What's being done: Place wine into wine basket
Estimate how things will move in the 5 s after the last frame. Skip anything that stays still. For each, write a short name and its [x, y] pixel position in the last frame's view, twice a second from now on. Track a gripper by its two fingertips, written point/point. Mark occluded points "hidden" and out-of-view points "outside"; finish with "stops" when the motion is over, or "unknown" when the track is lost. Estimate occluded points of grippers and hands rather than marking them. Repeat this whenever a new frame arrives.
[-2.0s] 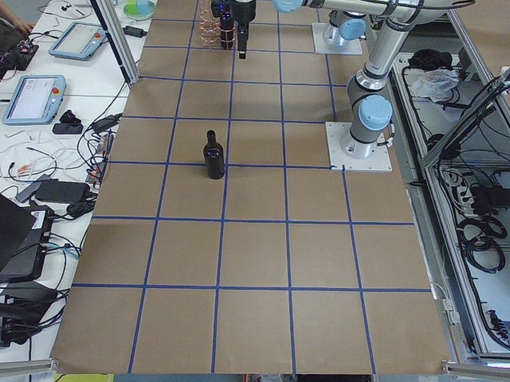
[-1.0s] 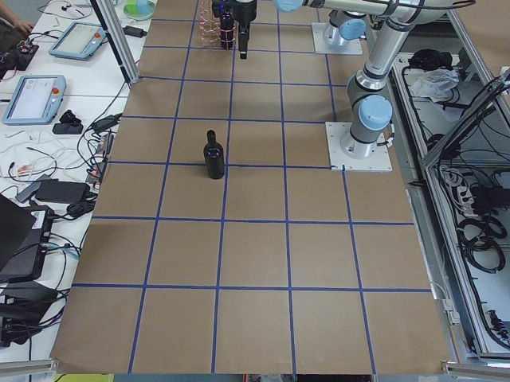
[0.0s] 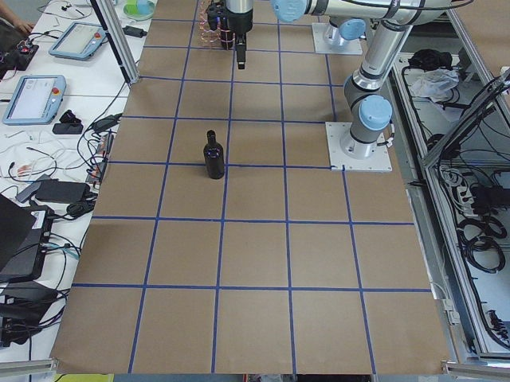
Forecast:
dark wine bottle: [214, 157] [214, 157] [214, 157] [214, 157] [214, 157] [214, 157] [214, 157] [214, 157] [213, 155] [212, 153] [211, 139]
robot's left gripper: [242, 69]/[241, 52] [234, 95]/[232, 76] [221, 121]/[219, 101] [210, 137]/[212, 117] [208, 146]/[209, 126] [210, 149]/[212, 128] [210, 150]/[212, 132] [211, 150]/[212, 136] [214, 150]/[214, 139] [213, 149]/[214, 142] [211, 129]/[211, 122]

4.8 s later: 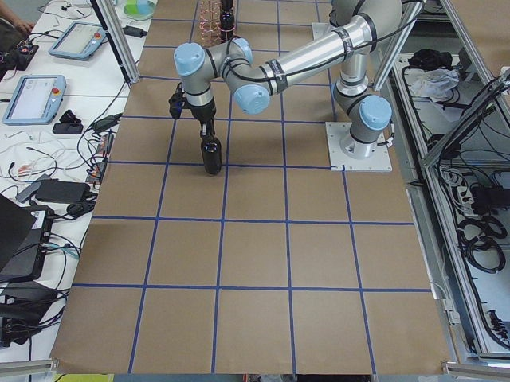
dark wine bottle: [211, 152] [212, 123] [216, 99] [229, 89] [241, 78] [253, 70] [259, 71] [264, 71] stops
robot's left gripper: [212, 142]/[213, 135] [211, 109]/[211, 103] [218, 80]/[218, 74] [233, 62]/[233, 57] [245, 59]/[246, 53] [255, 58]/[255, 53] [263, 58]/[263, 53] [267, 58]/[267, 53] stops

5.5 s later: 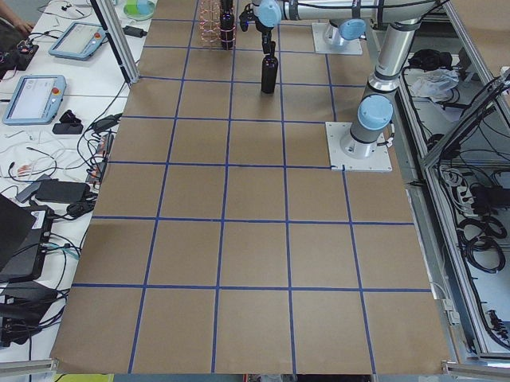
dark wine bottle: [269, 70] [269, 70] [269, 70] [269, 70] [269, 70] [269, 70] [269, 70] [267, 63] [264, 54] [261, 45] hidden
robot's left gripper: [269, 59]/[269, 51] [263, 48]/[264, 34] [243, 45]/[242, 29] [224, 61]/[225, 44] [224, 76]/[223, 59] [228, 73]/[228, 57] [230, 73]/[230, 57] [232, 74]/[232, 57] [234, 73]/[234, 57] [235, 69]/[236, 53] [239, 62]/[240, 47]
robot's right gripper: outside outside outside outside [247, 34]/[252, 22] [257, 45]/[259, 32] [266, 52]/[268, 39] [268, 54]/[269, 41] [268, 52]/[268, 47] [261, 32]/[261, 28] outside

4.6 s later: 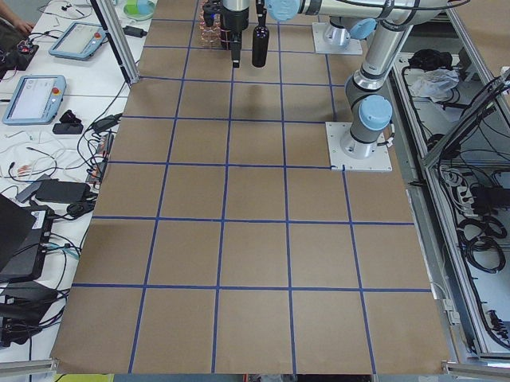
robot's left gripper: [236, 68]/[237, 52] [239, 60]/[241, 45] [242, 58]/[243, 43] [244, 60]/[245, 45] [244, 61]/[246, 46] [244, 61]/[246, 46] [244, 61]/[246, 46] [244, 61]/[246, 46] [245, 62]/[246, 47] [244, 63]/[245, 48] [244, 57]/[245, 41]
robot's right gripper: [259, 20]/[260, 16] outside outside outside outside outside outside outside outside outside outside

